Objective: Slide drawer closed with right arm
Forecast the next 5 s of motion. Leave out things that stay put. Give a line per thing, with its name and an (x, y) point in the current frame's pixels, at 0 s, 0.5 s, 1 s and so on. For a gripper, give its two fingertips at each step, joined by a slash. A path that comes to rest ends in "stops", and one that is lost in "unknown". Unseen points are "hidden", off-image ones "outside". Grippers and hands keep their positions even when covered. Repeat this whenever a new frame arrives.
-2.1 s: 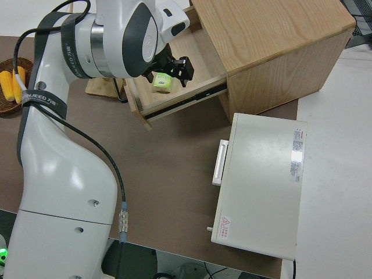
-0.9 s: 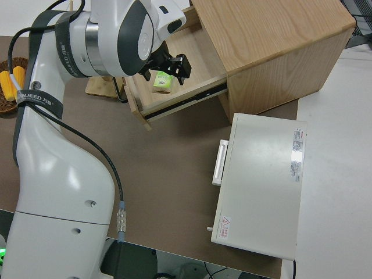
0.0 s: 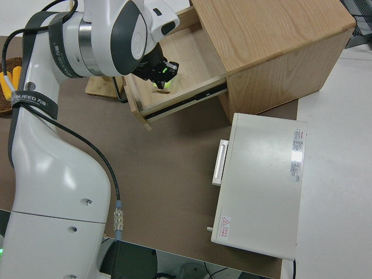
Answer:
wooden drawer with black handle: (169, 66) (169, 66) (169, 66) (169, 66) (169, 66) (169, 66) (170, 66) (172, 65) (175, 64) (185, 60) (200, 54)
small green carton: (164, 79) (164, 79) (164, 79) (164, 79) (164, 79) (164, 79) (166, 79) (168, 78) (171, 77) (182, 72) (199, 66)
black robot gripper: (159, 88)/(162, 88) (144, 86)/(147, 87) (129, 84)/(132, 85) (106, 87)/(109, 86) (87, 90)/(90, 87) (94, 95)/(97, 93) (101, 95)/(105, 93) (109, 91)/(112, 89) (117, 87)/(120, 84) (132, 83)/(135, 81) (152, 80)/(155, 78)

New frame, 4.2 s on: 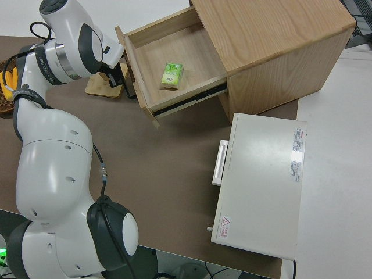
wooden drawer with black handle: (176, 63) (191, 57) (206, 51) (221, 46) (234, 40) (239, 37) (242, 36) stops
small green carton: (172, 76) (189, 70) (206, 63) (221, 57) hidden hidden hidden hidden hidden hidden hidden
black robot gripper: (120, 85)/(123, 83) (140, 82)/(143, 80) (160, 79)/(162, 77) (179, 77)/(182, 74) (192, 73)/(195, 71) (199, 73)/(202, 71) (204, 73)/(206, 71) (203, 73)/(205, 71) (186, 75)/(189, 73) (156, 78)/(159, 78) (140, 81)/(147, 82)

